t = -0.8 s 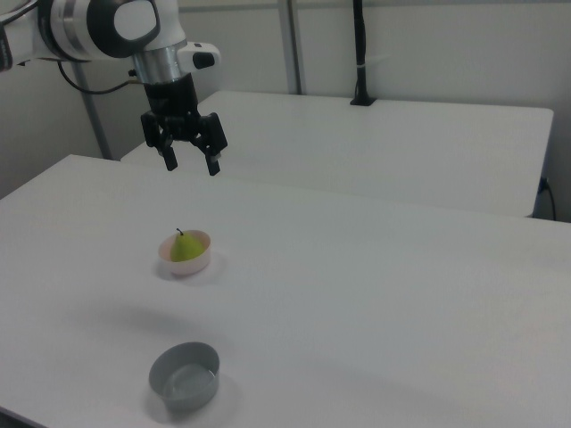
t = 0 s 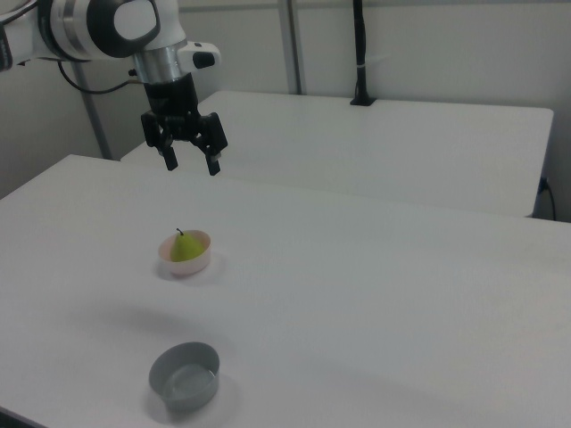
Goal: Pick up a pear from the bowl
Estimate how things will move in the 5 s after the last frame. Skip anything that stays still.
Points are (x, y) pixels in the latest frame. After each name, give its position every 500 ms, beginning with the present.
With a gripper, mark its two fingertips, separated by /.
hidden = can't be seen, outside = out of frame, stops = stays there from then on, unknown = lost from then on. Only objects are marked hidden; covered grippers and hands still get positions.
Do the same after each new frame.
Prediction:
gripper: (215, 173)/(176, 169) (214, 173)/(176, 169) (187, 174)/(148, 172) (174, 176)/(135, 174) (185, 196)/(149, 193) (199, 225)/(164, 224) (204, 244)/(169, 244) (204, 248)/(172, 248) (196, 247)/(173, 247) (194, 245)/(173, 245) (194, 242)/(173, 243)

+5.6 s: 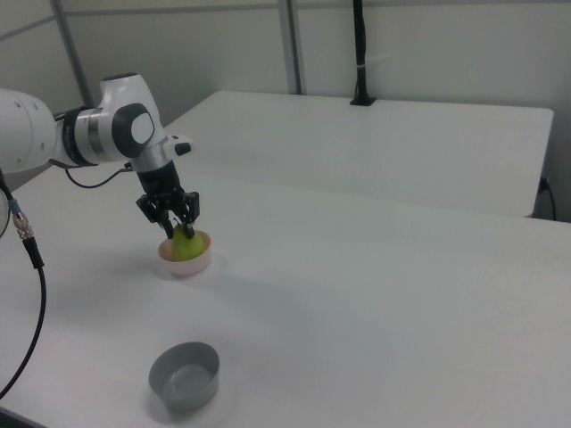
green pear: (187, 244) (186, 226) (185, 209) (202, 206) (246, 228) (290, 249) (300, 260) (302, 269) (304, 277) stops
gripper: (191, 236)/(174, 237) (186, 221)/(168, 222) (172, 189)/(154, 189) (218, 195)/(198, 195) (281, 207)/(260, 208) (301, 237)/(281, 237) (312, 263)/(292, 263) (316, 263)/(287, 263) (296, 228)/(257, 228) (212, 189)/(175, 188) (196, 167)/(158, 165)

